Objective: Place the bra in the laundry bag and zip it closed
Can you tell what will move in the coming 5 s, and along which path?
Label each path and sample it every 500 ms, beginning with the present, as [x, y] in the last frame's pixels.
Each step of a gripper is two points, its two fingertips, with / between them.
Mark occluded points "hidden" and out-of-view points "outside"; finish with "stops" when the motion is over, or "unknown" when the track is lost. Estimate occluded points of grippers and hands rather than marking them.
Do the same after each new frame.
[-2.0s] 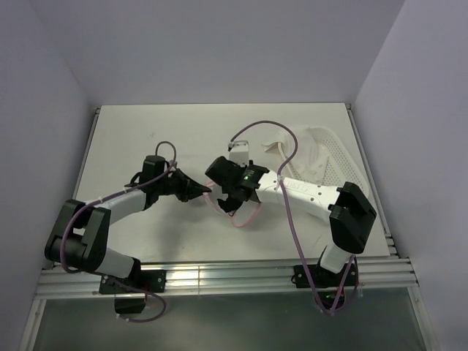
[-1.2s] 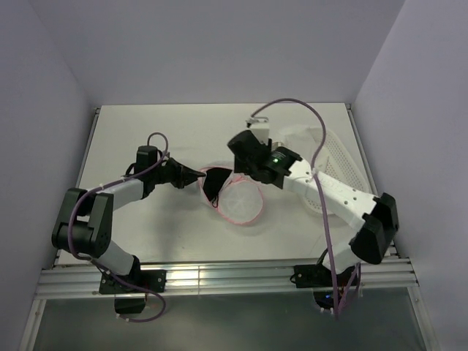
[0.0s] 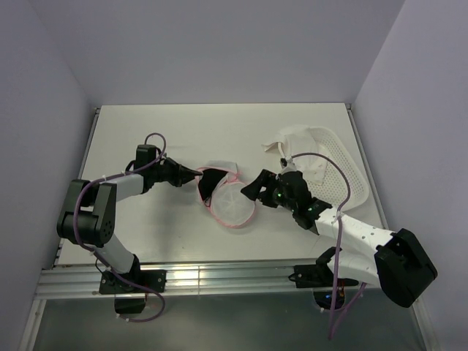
white mesh laundry bag with pink trim: [227, 194] [227, 194] [225, 194] [225, 194] [224, 193] [229, 182] [234, 179] [233, 184] stops
black bra: [211, 184] [211, 184] [210, 184] [210, 183] [212, 183] [221, 181] [227, 180] [228, 185] [226, 188] stops
robot's left gripper: [202, 174]/[202, 174] [202, 175]/[202, 175] [202, 174]/[202, 174] [202, 174]/[202, 174] [201, 176]/[201, 176] [212, 179]/[212, 179] [214, 185]/[214, 185] [215, 192]/[215, 192] stops
robot's right gripper: [242, 190]/[256, 194] [243, 187]/[257, 192] [242, 195]/[256, 198] [237, 191]/[248, 194] [245, 190]/[245, 190] [251, 162]/[251, 162] [258, 166]/[258, 166] [254, 164]/[254, 164] [229, 157]/[235, 158] [211, 146]/[218, 148] [252, 153]/[260, 155]

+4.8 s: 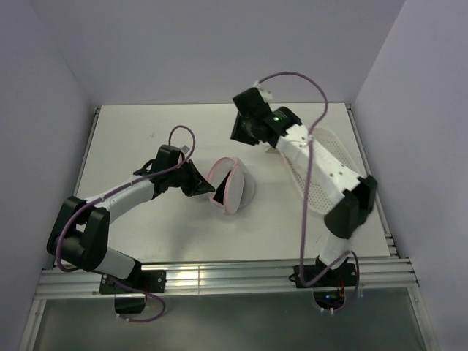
white mesh laundry bag with pink trim: [231, 186] [231, 185] [231, 184] [232, 183] [234, 186] [236, 186] [237, 186] [233, 182] [238, 180] [243, 187] [244, 192]
robot's left gripper: [214, 189]/[214, 189] [213, 189]/[213, 189] [212, 189]/[214, 187] [197, 182]/[208, 175] [207, 196]/[218, 190] [224, 209]/[233, 204] [230, 200]/[238, 193] [229, 186]/[231, 184] [227, 177]/[227, 177] [226, 187]/[226, 187] [226, 190]/[226, 190]
robot's right gripper: [233, 137]/[240, 139] [248, 179]/[255, 181] [217, 175]/[224, 176] [212, 162]/[218, 163] [220, 158]/[226, 159] [248, 145]/[254, 147] [254, 152]/[260, 153] [256, 152]/[263, 154] [258, 149]/[264, 150] [264, 153]/[270, 155] [262, 173]/[270, 174]

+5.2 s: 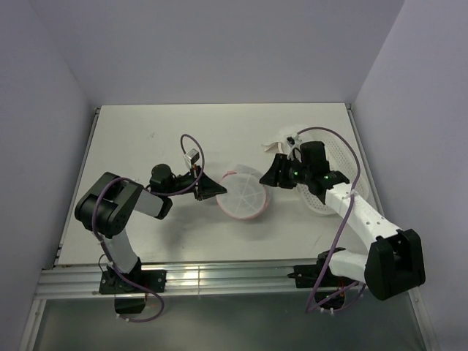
white mesh laundry bag with pink trim: [244, 192] [244, 192] [244, 191] [246, 190] [251, 182] [249, 181] [249, 178] [252, 178] [259, 180] [264, 181] [265, 179]
robot's left gripper: [227, 191]/[227, 191] [227, 189]/[227, 189] [228, 187]/[228, 187] [223, 170]/[226, 167] [222, 174]/[231, 174] [239, 193]/[246, 195] [244, 196]/[253, 199] [245, 184]/[254, 187] [245, 183]/[253, 186] [251, 186]/[257, 191] [255, 183]/[261, 187]
robot's right gripper: [260, 180]/[268, 182] [258, 186]/[265, 187] [260, 189]/[262, 189] [262, 188]/[262, 188] [253, 174]/[253, 174] [250, 168]/[250, 168] [250, 169]/[250, 169] [252, 165]/[252, 165] [258, 168]/[258, 168] stops

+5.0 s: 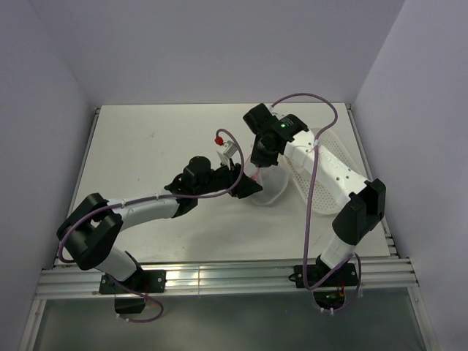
white mesh laundry bag with pink trim: [265, 178] [267, 175] [267, 174] [266, 176] [267, 178] [267, 178] [266, 178] [265, 177] [263, 176] [249, 173] [239, 171]
robot's left gripper: [255, 182]/[262, 186] [257, 179]/[263, 183] [254, 177]/[262, 179] [252, 179]/[258, 180] [257, 181]/[262, 183] [258, 181]/[262, 183] [259, 182]/[261, 182] [258, 183]/[258, 183] [251, 187]/[251, 187] [240, 184]/[240, 184] [238, 184]/[238, 184]
robot's right gripper: [259, 166]/[259, 166] [259, 164]/[259, 164] [259, 164]/[259, 164] [259, 166]/[259, 166] [260, 167]/[260, 167] [259, 167]/[259, 167] [259, 168]/[259, 168] [261, 169]/[261, 169] [265, 165]/[265, 165] [254, 159]/[254, 159] [240, 151]/[241, 151]

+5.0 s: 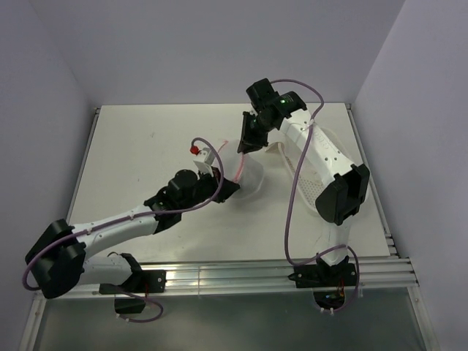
white mesh laundry bag with pink trim: [238, 170] [251, 187] [254, 187] [253, 187] [252, 187] [251, 187] [251, 187] [244, 183] [235, 177] [223, 179] [228, 189]
robot's left gripper: [239, 186]/[239, 186] [245, 203]/[245, 203] [250, 204]/[250, 204] [252, 206]/[252, 206] [252, 206]/[252, 206] [252, 206]/[252, 206] [253, 206]/[253, 206] [240, 198]/[240, 198] [222, 199]/[222, 199] [232, 202]/[232, 202] [238, 205]/[238, 205]
robot's right gripper: [240, 151]/[243, 152] [253, 163]/[265, 167] [250, 183]/[260, 188] [246, 188]/[255, 193] [247, 192]/[255, 196] [250, 194]/[259, 199] [252, 196]/[253, 197] [251, 179]/[251, 179] [250, 166]/[250, 166] [232, 151]/[240, 153] [250, 169]/[258, 172]

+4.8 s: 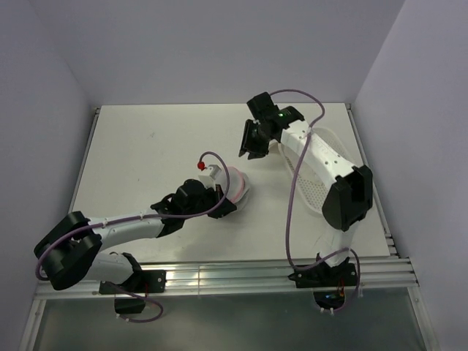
white mesh laundry bag with pink trim: [227, 189] [228, 189] [228, 189] [228, 189] [231, 186] [232, 182] [225, 178] [220, 182] [222, 181] stops
robot's left gripper: [236, 207]/[236, 207] [241, 204]/[241, 204] [241, 206]/[241, 206] [242, 206]/[242, 206] [236, 202]/[236, 202] [220, 202]/[220, 202] [209, 195]/[209, 195] [210, 199]/[210, 199] [226, 197]/[226, 197] [234, 199]/[234, 199] [234, 199]/[234, 199]
robot's right gripper: [240, 155]/[248, 157] [244, 195]/[252, 199] [234, 193]/[241, 198] [235, 195]/[239, 198] [234, 192]/[234, 192] [244, 175]/[244, 175] [238, 162]/[238, 162] [232, 148]/[239, 151] [240, 167]/[249, 171] [231, 183]/[239, 188] [231, 186]/[231, 186]

